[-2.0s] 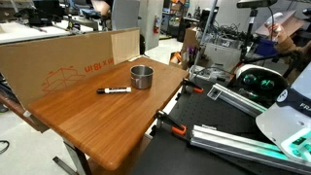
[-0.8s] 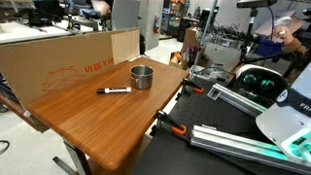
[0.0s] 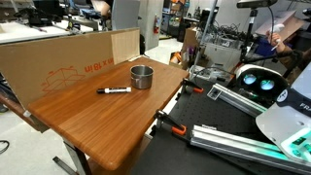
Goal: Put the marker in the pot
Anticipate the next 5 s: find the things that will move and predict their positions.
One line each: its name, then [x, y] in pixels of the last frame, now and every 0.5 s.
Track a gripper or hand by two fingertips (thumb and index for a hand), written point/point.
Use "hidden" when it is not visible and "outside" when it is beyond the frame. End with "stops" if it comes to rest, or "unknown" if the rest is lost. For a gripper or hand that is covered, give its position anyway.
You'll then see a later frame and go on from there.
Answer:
operator's hand: [275, 34]/[268, 35] [269, 42]/[263, 44] [267, 54]/[261, 57] [264, 61]/[258, 63] outside outside [257, 40]/[251, 41] [256, 25]/[250, 27] [259, 28]/[252, 31] [261, 29]/[254, 32] [259, 31]/[252, 33]
gripper: outside outside [122, 3]/[127, 19] [114, 30]/[124, 44] [107, 45]/[118, 58] [101, 59]/[114, 73] [97, 57]/[111, 72] [97, 57]/[111, 72] [89, 64]/[105, 80] [90, 74]/[103, 90] [99, 87]/[107, 103]

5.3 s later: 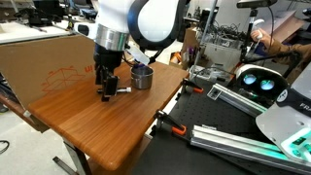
black and white marker: [114, 90] [114, 90] [114, 90] [109, 90] [100, 90] [95, 84] [108, 72] [119, 63] [124, 59] [128, 67] [131, 71]
operator's hand: [258, 32]/[251, 34] [256, 36]/[249, 39] [255, 39]/[248, 42] [257, 33]/[250, 37] [260, 24]/[253, 27] [263, 16]/[256, 18] [262, 12]/[256, 15] [262, 15]/[256, 18] [263, 20]/[256, 23] [263, 25]/[256, 27] [263, 27]/[256, 29]
gripper: [98, 84]/[105, 100] [105, 83]/[110, 97] [106, 87]/[110, 96] [106, 89]/[107, 92] [98, 91]/[99, 94] [81, 83]/[83, 87] [103, 74]/[104, 77] [110, 55]/[111, 58] [117, 56]/[118, 59] [121, 66]/[123, 69] [123, 69]/[125, 72]

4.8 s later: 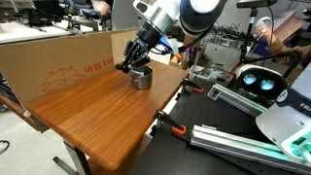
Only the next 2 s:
black and white marker: [129, 70] [133, 71] [139, 75] stops
operator's hand: [263, 27]/[256, 29] [263, 27]/[256, 29] [262, 25]/[256, 28] [262, 17]/[255, 20] [257, 39]/[252, 43]
gripper: [123, 69]/[124, 72] [124, 69]/[127, 73] [125, 66]/[132, 76] [123, 65]/[133, 76] [122, 58]/[131, 69]

